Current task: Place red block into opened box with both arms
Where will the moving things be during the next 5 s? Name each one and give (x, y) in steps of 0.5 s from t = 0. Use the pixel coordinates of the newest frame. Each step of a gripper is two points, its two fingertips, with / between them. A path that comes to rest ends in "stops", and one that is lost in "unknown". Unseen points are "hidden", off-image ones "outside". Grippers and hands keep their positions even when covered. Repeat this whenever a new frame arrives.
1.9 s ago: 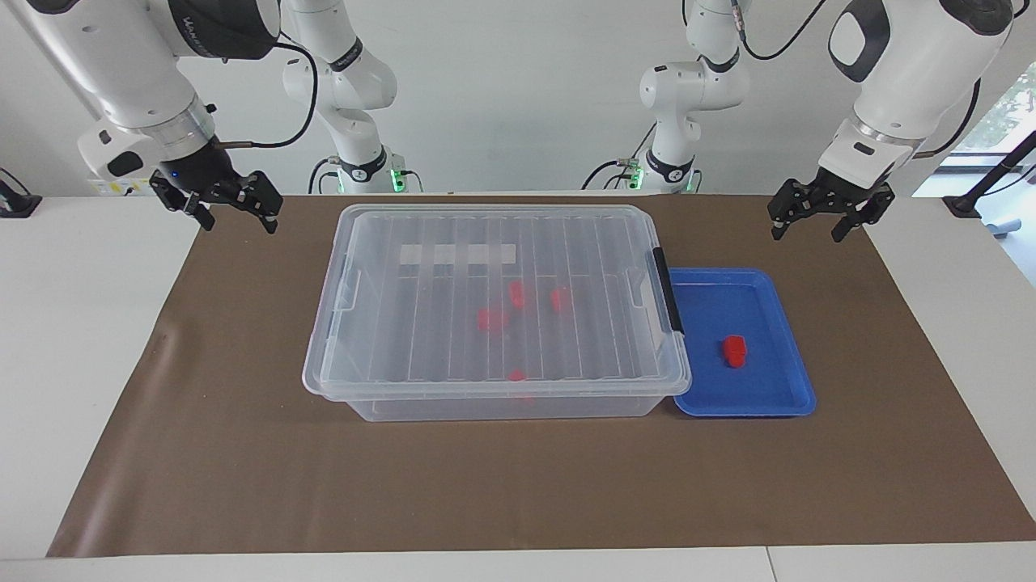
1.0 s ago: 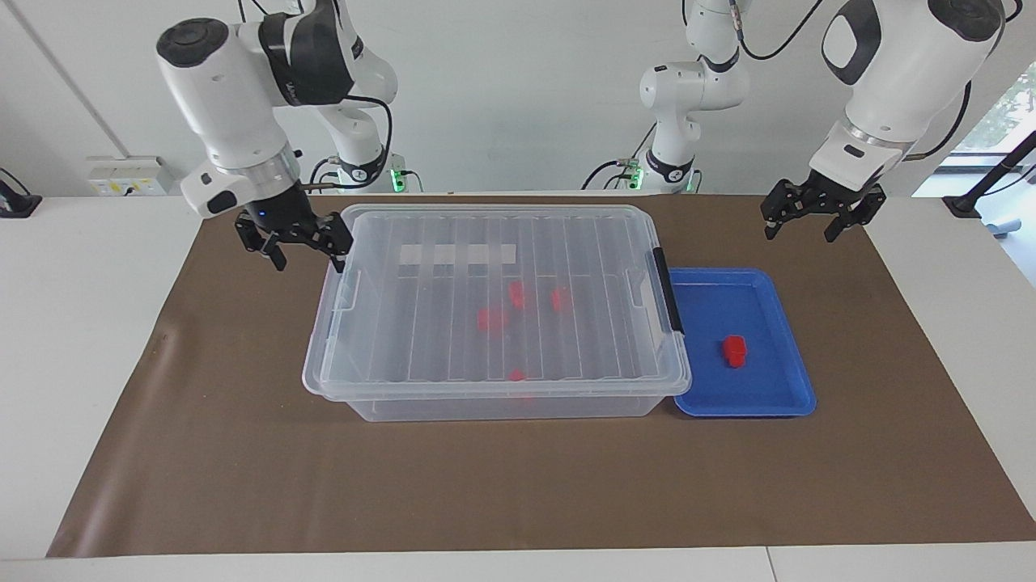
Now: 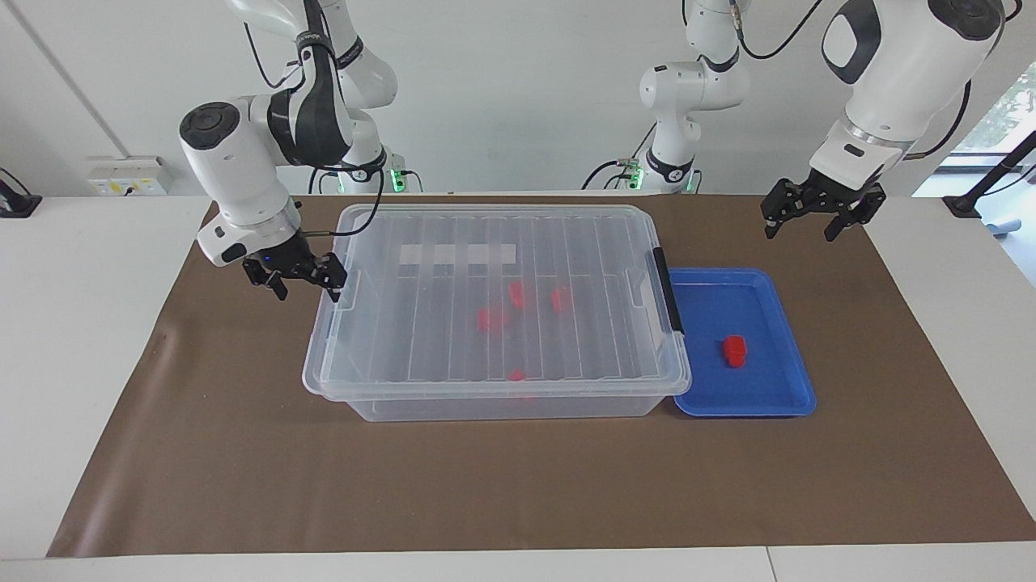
clear plastic lid: (497, 294) (467, 294) (434, 294) (402, 293) (380, 293) (366, 293) (356, 293) stops
red block: (735, 351) (735, 351) (735, 351) (735, 351) (735, 351) (735, 351) (738, 347) (724, 294) (643, 289) (603, 326) (593, 351)
robot's left gripper: (775, 233)/(830, 235) (770, 234)/(825, 236) (757, 265)/(809, 267) (724, 312)/(772, 315) (717, 339)/(762, 346) (723, 344)/(759, 350) (731, 343)/(747, 345) (716, 288)/(735, 290) (632, 281)/(650, 281) (591, 327)/(608, 326) (583, 353)/(598, 352)
robot's right gripper: (286, 297)/(335, 299) (256, 298)/(306, 298) (226, 298)/(277, 295) (193, 295)/(245, 291) (168, 292)/(221, 287) (155, 289)/(209, 284) (143, 289)/(197, 284) (141, 289)/(196, 284) (174, 270)/(232, 263) (222, 252)/(281, 247) (204, 251)/(260, 248)

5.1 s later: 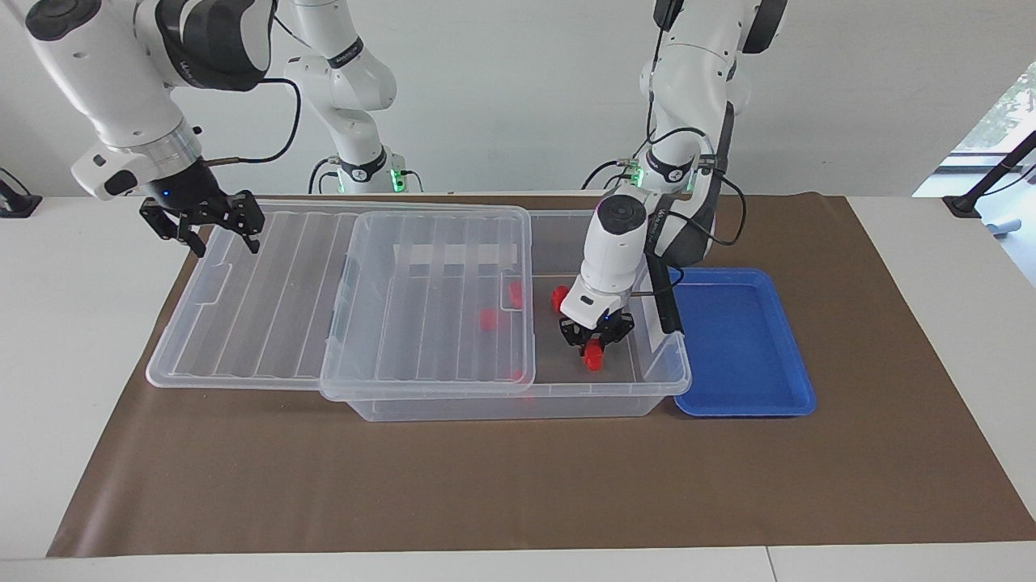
clear plastic lid: (351, 293) (351, 293) (351, 293) (351, 293) (362, 293) (401, 294) (437, 294) (473, 294) (490, 294) stops
robot's left gripper: (583, 354)/(599, 353) (575, 354)/(616, 350) (595, 307)/(643, 303) (663, 278)/(714, 276) (722, 274)/(774, 274) (761, 258)/(814, 259) (778, 232)/(833, 233) (774, 221)/(829, 223) stops
robot's right gripper: (201, 252)/(254, 249) (169, 274)/(173, 273) (148, 291)/(148, 291) (159, 294)/(159, 294) (189, 301)/(189, 301) (227, 306)/(227, 306) (263, 307)/(264, 307) (299, 307)/(299, 307) (313, 306)/(313, 306) stops

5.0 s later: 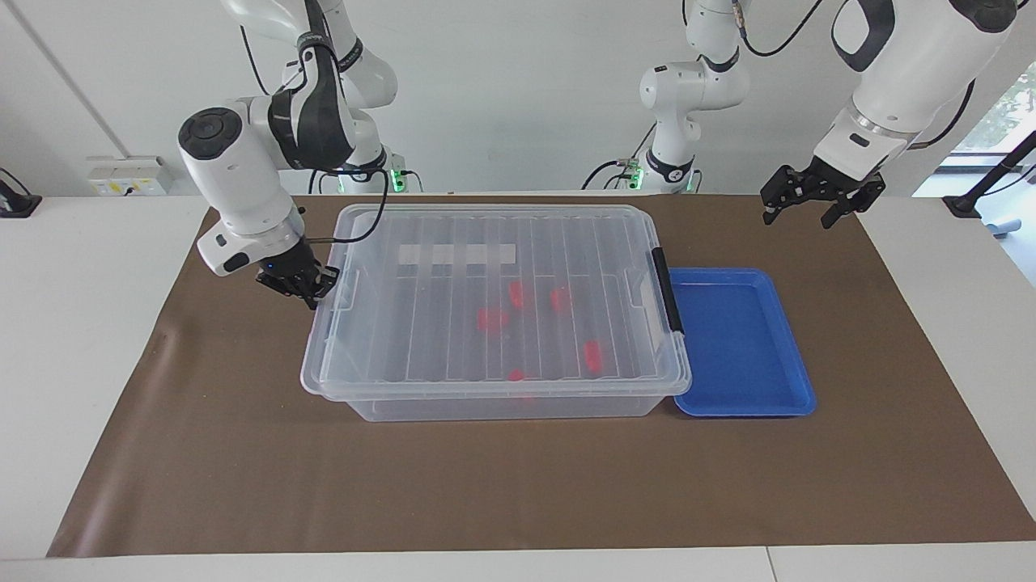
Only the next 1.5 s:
robot's right gripper: (316, 306)/(316, 306) (320, 305)/(320, 305) (289, 275)/(290, 275) (231, 228)/(257, 230)

